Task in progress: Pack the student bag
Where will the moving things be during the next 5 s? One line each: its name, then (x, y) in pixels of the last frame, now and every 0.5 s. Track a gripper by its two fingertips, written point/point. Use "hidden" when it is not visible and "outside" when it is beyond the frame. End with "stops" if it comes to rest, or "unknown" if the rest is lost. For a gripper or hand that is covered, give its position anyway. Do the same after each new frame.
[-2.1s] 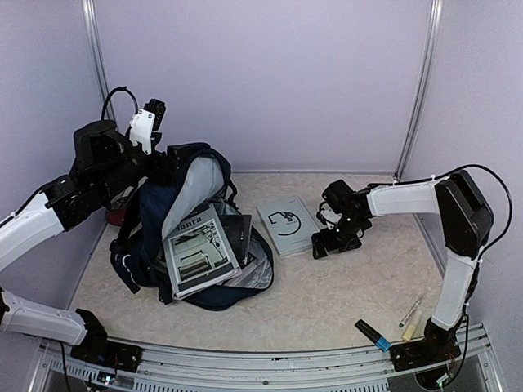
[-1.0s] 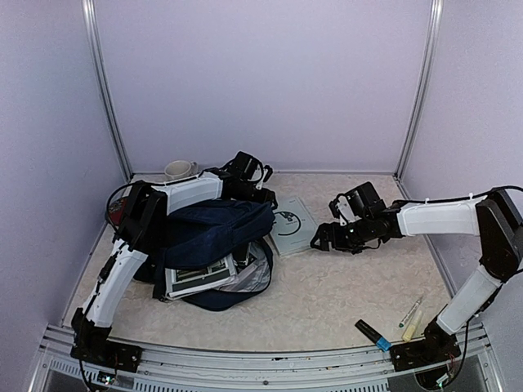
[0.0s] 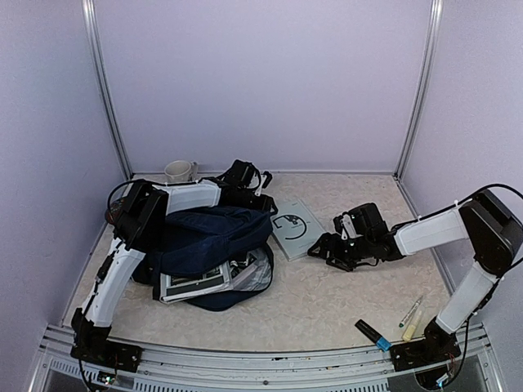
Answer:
navy blue backpack: (200, 250) (201, 253) (201, 253) (199, 255) (197, 258) (195, 260) stops
pale green book with G: (293, 228) (305, 235) (306, 234) (312, 238) (331, 258) (348, 271) (347, 268) (342, 265) (340, 291) (351, 307) (357, 302)
grey magazine with photo cover: (195, 266) (190, 272) (189, 273) (185, 275) (177, 281) (176, 283) (176, 283) (175, 284) (171, 287) stops
robot's left gripper: (265, 212)/(277, 214) (274, 226)/(285, 231) (271, 224)/(282, 227) (274, 231)/(285, 234) (298, 254)/(308, 260) (310, 266)/(322, 271) (312, 265)/(324, 268) (308, 262)/(320, 266) (311, 276)/(322, 281) (320, 289)/(331, 296) (319, 293)/(329, 300)
robot's right gripper: (309, 252)/(327, 262) (327, 248)/(341, 262) (320, 233)/(333, 247) (324, 229)/(339, 243) (352, 261)/(364, 278) (367, 264)/(383, 284) (368, 259)/(385, 275) (359, 252)/(380, 264) (352, 301)/(375, 314) (363, 317)/(387, 331) (369, 299)/(400, 310)

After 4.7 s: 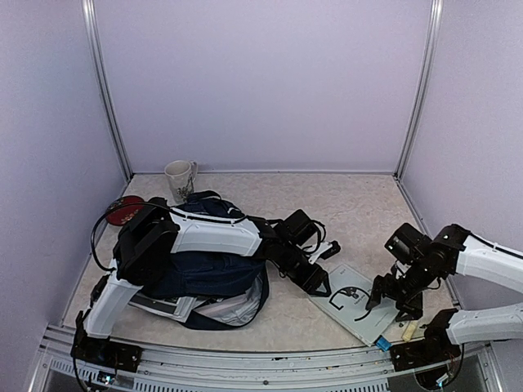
pale green book with G: (355, 304) (359, 301) (362, 300) (361, 295) (356, 285) (352, 272) (339, 256) (331, 259) (344, 266) (361, 266) (372, 263)
grey magazine with photo cover: (170, 287) (170, 287) (170, 287) (170, 287) (169, 287) (168, 287) (162, 287) (158, 287) stops
robot's left gripper: (319, 290)/(330, 297) (319, 294)/(329, 301) (321, 296)/(331, 303) (322, 294)/(331, 301) (322, 293)/(329, 297) (311, 297)/(319, 299) (319, 287)/(326, 288) (313, 275)/(323, 277) (320, 258)/(330, 263) (342, 258)/(352, 264) (351, 250)/(361, 256)
robot's right gripper: (366, 307)/(394, 318) (371, 297)/(400, 310) (375, 282)/(403, 298) (381, 284)/(407, 302) (374, 281)/(397, 298) (367, 227)/(379, 244) (343, 204)/(354, 217) (312, 229)/(328, 240) (318, 240)/(340, 247) (330, 238)/(353, 244) (352, 240)/(376, 249)

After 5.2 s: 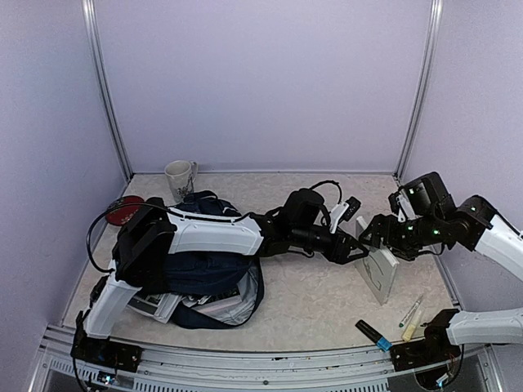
navy blue backpack: (192, 260) (192, 260) (192, 260) (192, 260) (192, 260) (196, 258) (212, 244) (238, 220) (239, 220) stops
pale green book with G: (375, 261) (381, 257) (371, 252) (352, 242) (339, 237) (339, 236) (327, 228) (297, 234) (281, 219) (266, 197) (257, 203)
grey magazine with photo cover: (157, 287) (157, 287) (157, 287) (157, 287) (157, 287) (163, 285) (189, 274) (217, 255) (220, 254) (224, 250) (223, 247)
robot's left gripper: (357, 246)/(366, 253) (351, 230)/(362, 238) (300, 179)/(316, 194) (227, 270)/(242, 314) (214, 253)/(224, 295) (212, 242)/(214, 245) (256, 186)/(259, 189) (278, 179)/(281, 181) (275, 177)/(279, 180) (279, 169)/(283, 172) (278, 167)/(281, 169)
robot's right gripper: (359, 240)/(383, 250) (382, 247)/(391, 249) (381, 244)/(386, 244) (348, 225)/(352, 226) (347, 227)/(351, 228) (348, 226)/(352, 227) (347, 212)/(350, 214) (318, 223)/(320, 226) (313, 209)/(314, 213) (276, 192)/(281, 199) (265, 201)/(288, 216)

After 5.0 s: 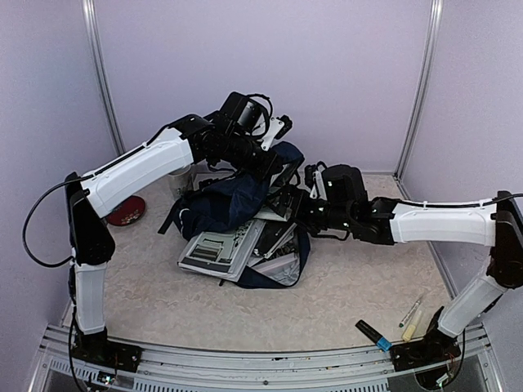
grey magazine with photo cover: (223, 247) (223, 247) (223, 247) (223, 247) (224, 247) (256, 245) (288, 244) (288, 251) stops
robot's left gripper: (278, 167)/(281, 169) (277, 170)/(281, 172) (258, 159)/(283, 178) (184, 169)/(213, 176) (156, 240)/(175, 238) (189, 266)/(206, 267) (226, 246)/(245, 250) (221, 234)/(240, 240) (245, 245)/(259, 269) (256, 183)/(283, 215) (258, 198)/(267, 211)
robot's right gripper: (265, 201)/(288, 216) (300, 209)/(326, 206) (296, 203)/(317, 192) (314, 196)/(332, 192) (318, 208)/(335, 207) (301, 207)/(316, 206) (284, 209)/(300, 206) (303, 195)/(323, 192) (318, 215)/(332, 206) (305, 295)/(301, 259) (309, 297)/(300, 274)

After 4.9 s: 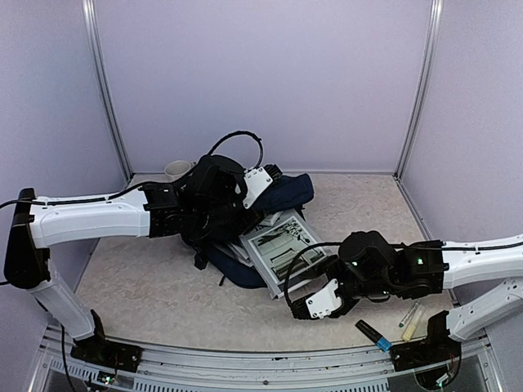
navy blue backpack: (248, 225) (254, 227) (251, 231) (250, 230) (249, 231) (249, 231) (250, 232) (265, 232) (296, 224) (310, 220) (308, 220)
grey magazine with photo cover: (288, 252) (286, 244) (271, 229) (269, 221) (270, 220) (272, 221) (273, 223) (292, 220) hidden hidden hidden
robot's left gripper: (252, 192)/(267, 213) (267, 210)/(269, 214) (258, 199)/(261, 204) (242, 185)/(245, 188) (247, 191)/(251, 194) (251, 195)/(254, 198) (252, 196)/(255, 200) (267, 205)/(282, 226) (237, 197)/(257, 221) (243, 246)/(258, 278) (251, 252)/(257, 270)
robot's right gripper: (312, 303)/(302, 276) (298, 271)/(295, 257) (275, 229)/(274, 216) (276, 234)/(277, 212) (292, 244)/(307, 200) (315, 257)/(337, 251) (304, 275)/(319, 275) (327, 263)/(328, 263) (363, 230)/(363, 230) (374, 211)/(382, 213) (371, 213)/(380, 215)

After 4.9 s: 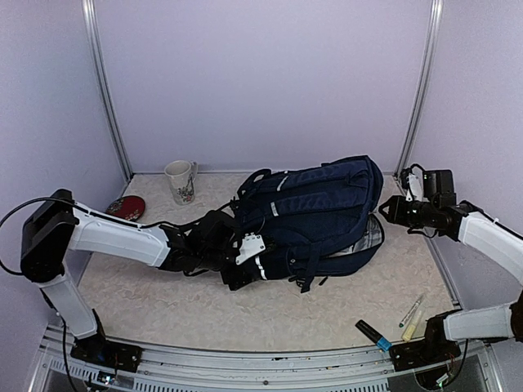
navy blue backpack: (310, 220) (303, 220) (300, 227) (298, 227) (293, 225) (290, 225) (284, 225) stops
robot's left gripper: (249, 250)/(258, 279) (251, 256)/(251, 256) (255, 268)/(255, 268) (261, 272)/(261, 272) (260, 267)/(260, 268) (254, 267)/(254, 267) (225, 252)/(229, 258) (269, 208)/(287, 243) (328, 203)/(349, 233) (326, 204)/(329, 208) (319, 201)/(320, 203)
robot's right gripper: (379, 209)/(388, 211) (338, 237)/(346, 235) (316, 290)/(322, 286) (326, 271)/(335, 267) (341, 237)/(349, 235) (345, 240)/(356, 237) (367, 216)/(379, 219) (360, 207)/(369, 210) (333, 202)/(337, 204) (338, 204)/(350, 207) (338, 219)/(345, 224)

